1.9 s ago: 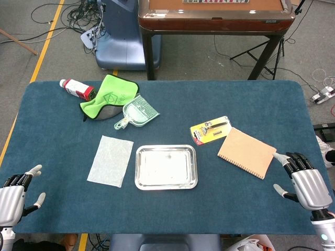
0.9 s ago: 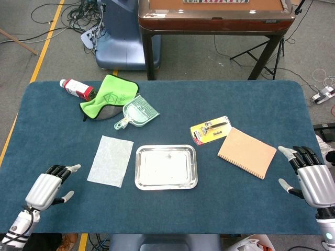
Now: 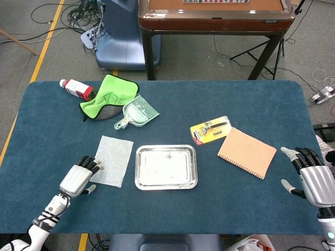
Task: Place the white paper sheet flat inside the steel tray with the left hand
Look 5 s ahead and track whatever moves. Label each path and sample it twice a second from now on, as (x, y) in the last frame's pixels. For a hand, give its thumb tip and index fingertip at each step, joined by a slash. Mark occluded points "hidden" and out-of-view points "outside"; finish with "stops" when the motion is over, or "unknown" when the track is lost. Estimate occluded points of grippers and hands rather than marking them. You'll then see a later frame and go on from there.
white paper sheet: (111, 161) (111, 161) (111, 161) (112, 160) (113, 157) (114, 155) (127, 151) (160, 160) (167, 170) (161, 164) (156, 168)
left robot hand: (95, 186)/(101, 163) (99, 186)/(105, 165) (101, 185)/(107, 166) (103, 183)/(110, 166) (107, 178)/(110, 167) (110, 173)/(110, 169) (125, 165)/(123, 161) (152, 173)/(150, 170) (159, 183)/(159, 178) (153, 181)/(160, 174) (155, 185)/(166, 183)
right robot hand: (283, 181)/(282, 149) (285, 182)/(286, 150) (288, 182)/(288, 150) (289, 182)/(290, 150) (289, 182)/(291, 150) (290, 182)/(291, 150) stops

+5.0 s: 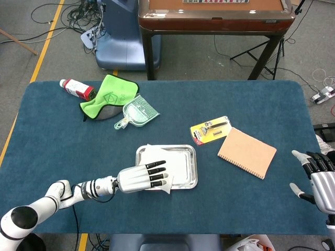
white paper sheet: (156, 168) (156, 164) (154, 161) (151, 159) (151, 159) (151, 159) (152, 159) (155, 162) (161, 166) (165, 168) (165, 168)
left robot hand: (155, 185)/(166, 183) (149, 179)/(160, 173) (142, 171)/(154, 161) (130, 162)/(144, 149) (122, 158)/(138, 136) (146, 165)/(150, 147) (157, 166)/(158, 153) (163, 173)/(163, 159) (169, 179)/(170, 165) (169, 181)/(171, 166) (155, 179)/(156, 164)

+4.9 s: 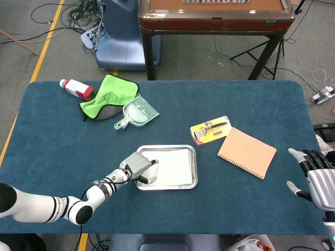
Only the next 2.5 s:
left robot hand: (156, 178)/(158, 162) (149, 186)/(150, 170) (148, 184)/(150, 168) (140, 175)/(144, 155) (102, 167)/(106, 142) (66, 176)/(64, 148)
right robot hand: (288, 182)/(289, 150) (287, 183)/(288, 150) (288, 183)/(289, 150) (288, 183)/(289, 150) (287, 182)/(287, 149) (278, 183)/(276, 150)

